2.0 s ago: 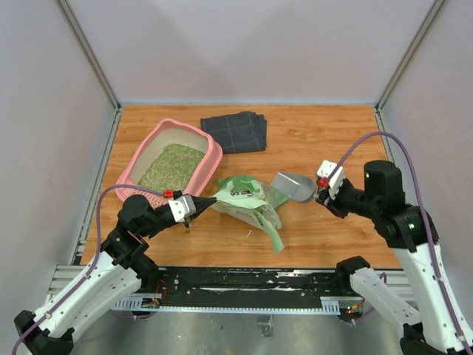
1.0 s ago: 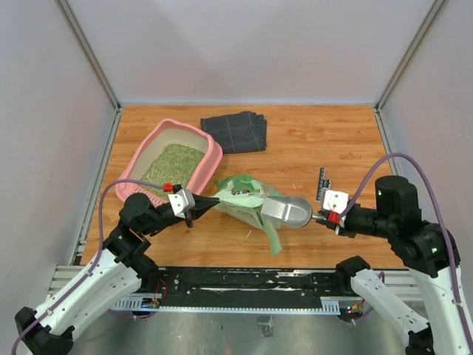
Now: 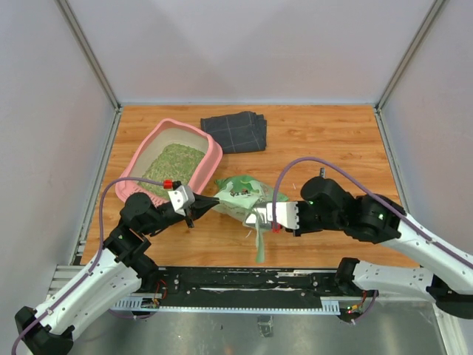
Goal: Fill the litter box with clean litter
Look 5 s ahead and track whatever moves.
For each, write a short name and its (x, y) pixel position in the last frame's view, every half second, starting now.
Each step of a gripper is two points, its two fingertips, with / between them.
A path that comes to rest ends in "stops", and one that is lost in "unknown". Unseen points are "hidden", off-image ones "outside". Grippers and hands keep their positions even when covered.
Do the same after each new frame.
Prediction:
metal scoop: (268, 216) (274, 211) (272, 217) (275, 219) (279, 218) (281, 215) (279, 217) hidden hidden hidden hidden
robot's left gripper: (220, 201)/(220, 201) (219, 199)/(219, 199) (219, 198)/(219, 198) (219, 196)/(219, 196) (219, 196)/(219, 196) (218, 198)/(218, 198) (219, 200)/(219, 200) (222, 204)/(222, 204) (223, 193)/(223, 193) stops
robot's right gripper: (294, 217)/(294, 211) (303, 212)/(304, 205) (295, 223)/(297, 217) (292, 231)/(295, 225) (290, 226)/(294, 222) (288, 219)/(294, 216) (287, 225)/(291, 221) (274, 214)/(275, 208) (280, 204)/(282, 198) (270, 206)/(271, 200) (266, 215)/(267, 210)

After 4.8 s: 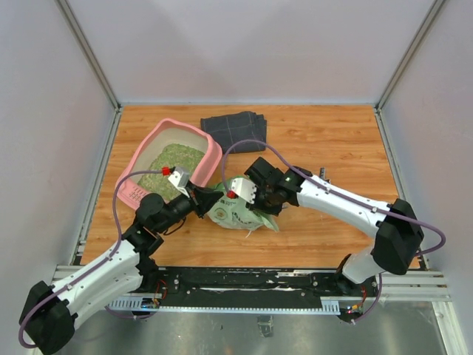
green litter bag: (239, 206) (238, 205) (238, 203) (240, 203) (242, 203) (243, 203) (245, 202) (249, 197) (251, 195) (246, 201) (241, 207)
robot's left gripper: (223, 192)/(223, 192) (223, 192)/(223, 192) (220, 185)/(220, 185) (218, 182)/(218, 182) (216, 182)/(216, 182) (216, 182)/(216, 182) (217, 184)/(217, 184) (230, 179)/(230, 179) (233, 170)/(233, 170) (222, 182)/(222, 182) (222, 184)/(222, 184)
robot's right gripper: (268, 212)/(269, 207) (260, 216)/(261, 211) (263, 212)/(265, 207) (270, 211)/(272, 206) (276, 214)/(278, 209) (286, 217)/(288, 212) (286, 214)/(289, 209) (290, 194)/(292, 189) (285, 188)/(287, 183) (274, 201)/(276, 196) (274, 215)/(275, 210)

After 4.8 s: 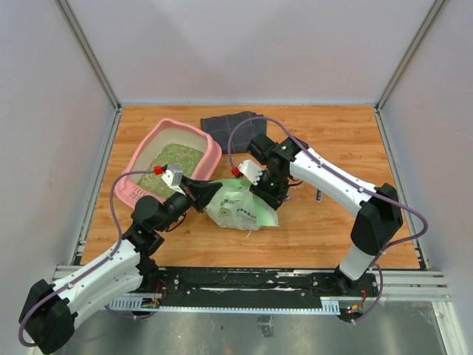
green litter bag: (242, 204) (240, 207) (239, 204) (237, 203) (236, 202) (236, 201) (240, 201) (248, 193) (251, 197) (249, 203) (245, 209)
metal scoop: hidden hidden (256, 203) (259, 202) (263, 200) (269, 200) (276, 200) (281, 187) (276, 188) hidden hidden
robot's left gripper: (221, 182)/(221, 182) (223, 185)/(223, 185) (223, 182)/(223, 182) (222, 178)/(222, 178) (220, 177)/(220, 177) (219, 177)/(219, 177) (219, 178)/(219, 178) (245, 158)/(245, 158) (231, 171)/(231, 171) (225, 186)/(225, 186) (221, 189)/(221, 189)
robot's right gripper: (274, 209)/(276, 204) (268, 217)/(269, 213) (262, 215)/(264, 211) (270, 214)/(272, 209) (276, 209)/(279, 205) (284, 209)/(287, 205) (288, 210)/(291, 206) (302, 187)/(306, 183) (287, 190)/(291, 185) (279, 205)/(281, 200) (278, 205)/(281, 201)

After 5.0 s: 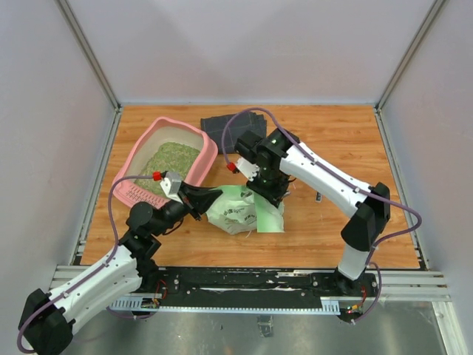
green litter bag: (245, 209) (243, 209) (241, 209) (240, 207) (238, 205) (239, 202) (240, 201) (237, 202) (234, 203) stops
robot's left gripper: (221, 189)/(221, 189) (221, 189)/(221, 189) (221, 193)/(221, 193) (222, 191)/(222, 191) (219, 186)/(219, 186) (217, 183)/(217, 183) (219, 180)/(223, 184) (240, 170)/(242, 186) (262, 183)/(259, 197) (267, 187)/(267, 187) (267, 188)/(267, 189)
robot's right gripper: (278, 205)/(280, 200) (283, 205)/(286, 200) (276, 219)/(278, 215) (267, 219)/(269, 216) (268, 216)/(270, 212) (275, 218)/(277, 215) (272, 219)/(275, 218) (269, 219)/(271, 219) (269, 218)/(272, 218) (269, 218)/(271, 218) (277, 209)/(284, 195)

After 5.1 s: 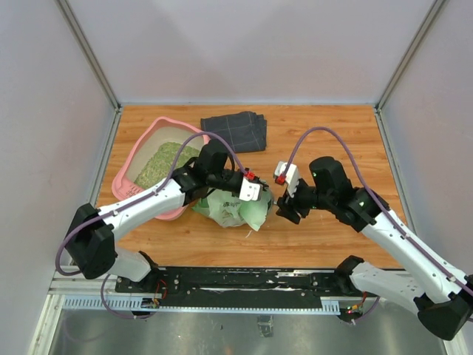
green litter bag: (234, 204) (234, 205) (234, 206) (234, 207) (238, 208) (245, 209) (247, 210) (245, 211) (244, 212) (247, 212) (250, 212)
metal scoop: (259, 200) (259, 201) (259, 201) (259, 200) (264, 198) (273, 195) hidden hidden hidden hidden hidden
robot's left gripper: (267, 189)/(267, 189) (266, 190)/(266, 190) (265, 184)/(264, 193) (234, 169)/(237, 189) (244, 192)/(244, 192) (254, 190)/(254, 190) (240, 202)/(240, 202) (240, 202)/(240, 202) (232, 191)/(236, 202) (211, 192)/(219, 195) (216, 204)/(219, 204)
robot's right gripper: (277, 212)/(283, 196) (286, 213)/(287, 198) (284, 206)/(284, 200) (287, 207)/(288, 202) (293, 206)/(294, 201) (311, 203)/(313, 197) (297, 205)/(298, 198) (285, 201)/(285, 196) (280, 202)/(279, 197) (290, 200)/(290, 195) (297, 200)/(297, 194)

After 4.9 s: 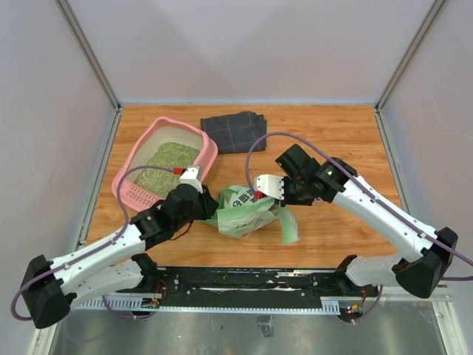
green litter bag: (250, 212) (248, 212) (246, 210) (246, 208) (245, 207) stops
robot's left gripper: (214, 203)/(218, 203) (223, 205)/(224, 205) (223, 203)/(225, 203) (222, 193)/(226, 192) (213, 205)/(213, 205) (214, 198)/(214, 198) (215, 194)/(217, 194) (204, 162)/(212, 164) (221, 171)/(230, 188) (231, 193)/(231, 193) (226, 183)/(229, 201)
robot's right gripper: (297, 200)/(297, 194) (291, 201)/(290, 196) (284, 203)/(284, 197) (282, 204)/(282, 199) (280, 204)/(280, 199) (275, 208)/(275, 203) (276, 207)/(276, 202) (277, 205)/(278, 199) (282, 207)/(283, 202) (289, 210)/(291, 205) (294, 212)/(296, 207)

